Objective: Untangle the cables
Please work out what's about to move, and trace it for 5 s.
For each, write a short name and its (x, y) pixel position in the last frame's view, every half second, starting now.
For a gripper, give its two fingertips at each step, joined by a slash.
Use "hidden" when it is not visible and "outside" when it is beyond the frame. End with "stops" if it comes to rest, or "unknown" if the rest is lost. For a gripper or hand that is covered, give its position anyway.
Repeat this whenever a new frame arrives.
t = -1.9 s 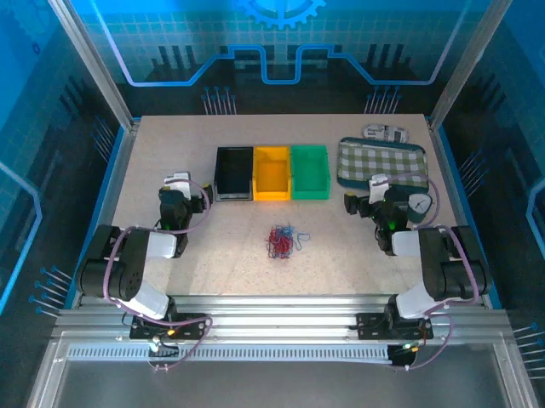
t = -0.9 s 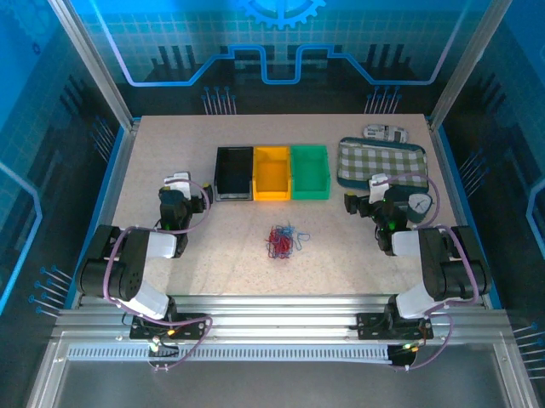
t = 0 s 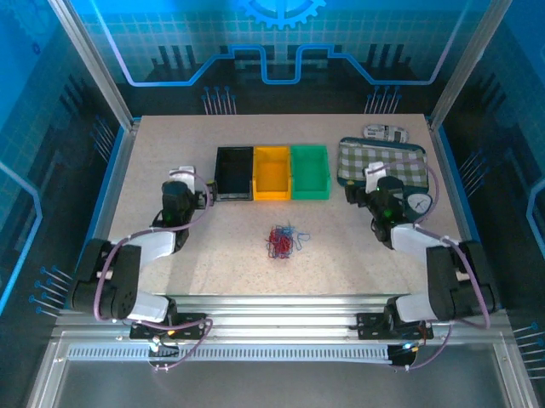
tangled cable bundle: (280, 242) (280, 242) (280, 242) (280, 242) (280, 242) (280, 242) (280, 242) (276, 239) (270, 235) (264, 229) (262, 228)
blue cable: (292, 238) (292, 238) (292, 238) (292, 238) (292, 237) (294, 234) (299, 226) (302, 218) (312, 203) (352, 191) (371, 170)
blue cable: (285, 237) (285, 237) (285, 237) (285, 237) (286, 237) (287, 236) (288, 233) (289, 227) (289, 220) (300, 220) (299, 213)
red cable: (279, 242) (279, 242) (279, 242) (279, 242) (279, 242) (279, 242) (279, 242) (277, 241) (272, 238) (265, 233) (262, 232)
robot's left gripper: (178, 182)/(208, 182) (206, 180)/(236, 178) (242, 212)/(269, 217) (259, 225)/(284, 234) (257, 227)/(282, 236) (260, 228)/(284, 238) (266, 233)/(286, 242) (266, 234)/(279, 240) (268, 233)/(270, 234) (260, 230)/(262, 231) (258, 229)/(260, 229)
robot's right gripper: (351, 182)/(377, 178) (286, 190)/(314, 174) (282, 223)/(300, 204) (294, 231)/(312, 218) (295, 237)/(310, 228) (302, 224)/(302, 224) (314, 205)/(314, 205) (331, 178)/(331, 178) (367, 155)/(367, 155) (409, 147)/(409, 147) (423, 130)/(423, 130)

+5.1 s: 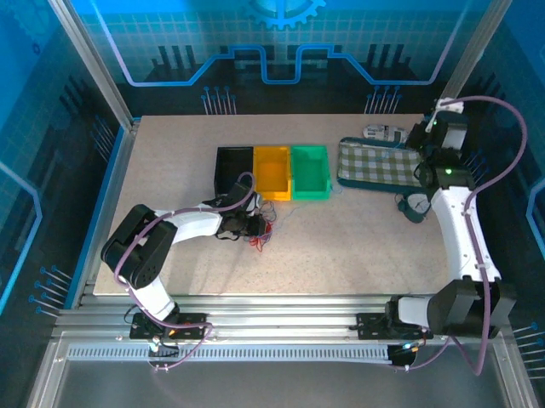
tangled cable bundle: (261, 228) (261, 226) (261, 224) (262, 223) (262, 222) (261, 221) (261, 220) (260, 219) (258, 220) (255, 223) (252, 222)
blue cable: (373, 166) (428, 166) (389, 162) (350, 158) (322, 159) (314, 166) (311, 169) stops
blue cable: (298, 211) (292, 252) (291, 252) (290, 251) (290, 250) (289, 249) (288, 247) (287, 246) (287, 245) (286, 241) (284, 240)
red cable: (262, 232) (262, 230) (263, 229) (264, 227) (264, 226) (263, 224) (262, 223) (261, 221) (260, 222) (256, 224) (254, 224)
robot's left gripper: (258, 229)/(260, 229) (258, 229)/(260, 229) (263, 224)/(265, 224) (262, 223)/(264, 223) (261, 222)/(262, 222) (259, 220)/(261, 220) (259, 219)/(260, 219) (259, 215)/(260, 215) (264, 217)/(265, 217) (257, 221)/(258, 220) (252, 219)/(253, 219)
robot's right gripper: (428, 125)/(428, 125) (456, 139)/(456, 139) (365, 132)/(365, 132) (327, 117)/(327, 117) (327, 129)/(327, 129) (319, 149)/(319, 149) (310, 155)/(325, 153) (274, 212)/(285, 203) (265, 242)/(273, 231) stops

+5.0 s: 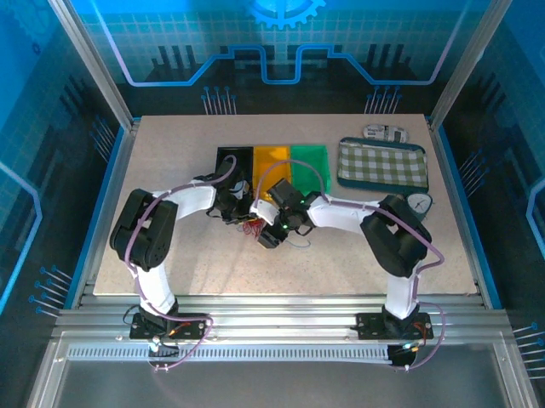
blue cable: (284, 240) (284, 240) (285, 239) (296, 232) (316, 215) (332, 200) (341, 187) (351, 174) (344, 171) (334, 171) (325, 171)
robot's right gripper: (262, 242)/(268, 231) (271, 246)/(279, 234) (269, 238)/(270, 236) (288, 230)/(288, 230) (320, 189)/(320, 189) (364, 166)/(364, 166) (417, 158)/(417, 158) (374, 138)/(374, 138) (356, 97)/(356, 97) (340, 113)/(340, 113) (338, 143)/(338, 143)

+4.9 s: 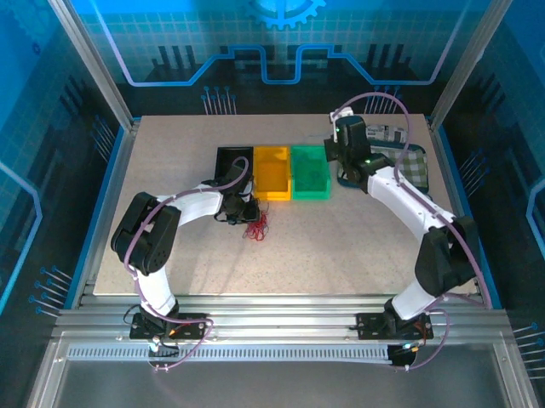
blue cable: (326, 170) (323, 177) (319, 178) (312, 174) stops
robot's right gripper: (338, 137)/(338, 137) (340, 161)/(340, 161) (327, 171)/(327, 171) (305, 166)/(305, 166) (310, 158)/(310, 158) (307, 164)/(307, 164) (309, 175)/(309, 175) (313, 175)/(314, 174) (308, 178)/(315, 177) (308, 160)/(316, 159) (313, 163)/(322, 162)

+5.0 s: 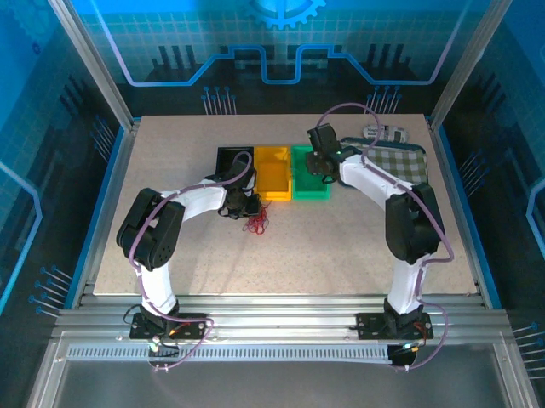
robot's right gripper: (313, 163)/(322, 162) (284, 154)/(291, 153) (281, 160)/(288, 159) (277, 164)/(283, 162) (278, 164)/(282, 162) (281, 164)/(281, 164) (303, 162)/(303, 162) (305, 175)/(305, 175) (302, 170)/(309, 169) (309, 166)/(320, 165) (266, 202)/(275, 197)

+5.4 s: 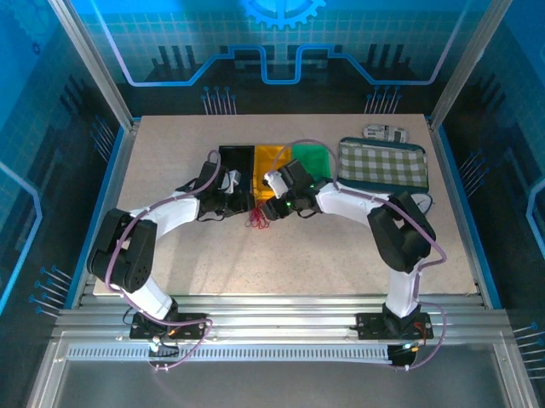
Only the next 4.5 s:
tangled cable bundle: (257, 215) (258, 215) (259, 214) (260, 213) (262, 210) (260, 207) (250, 209) (245, 209) (241, 209) (259, 211)
red cable: (259, 216) (259, 215) (261, 214) (264, 212) (266, 209) (273, 204) (303, 199) (357, 199) (394, 201) (338, 195)
robot's left gripper: (244, 208)/(253, 205) (240, 208)/(248, 205) (244, 209)/(252, 206) (247, 212)/(254, 210) (251, 215)/(254, 215) (252, 212)/(252, 212) (240, 216)/(240, 216) (234, 216)/(234, 216) (230, 215)/(230, 215) (251, 216)/(251, 216)
robot's right gripper: (266, 211)/(273, 207) (261, 206)/(267, 203) (267, 208)/(267, 208) (273, 202)/(273, 202) (273, 203)/(273, 203) (290, 198)/(290, 198) (381, 183)/(381, 183) (439, 192)/(439, 192) (422, 193)/(422, 193) (336, 169)/(336, 169)

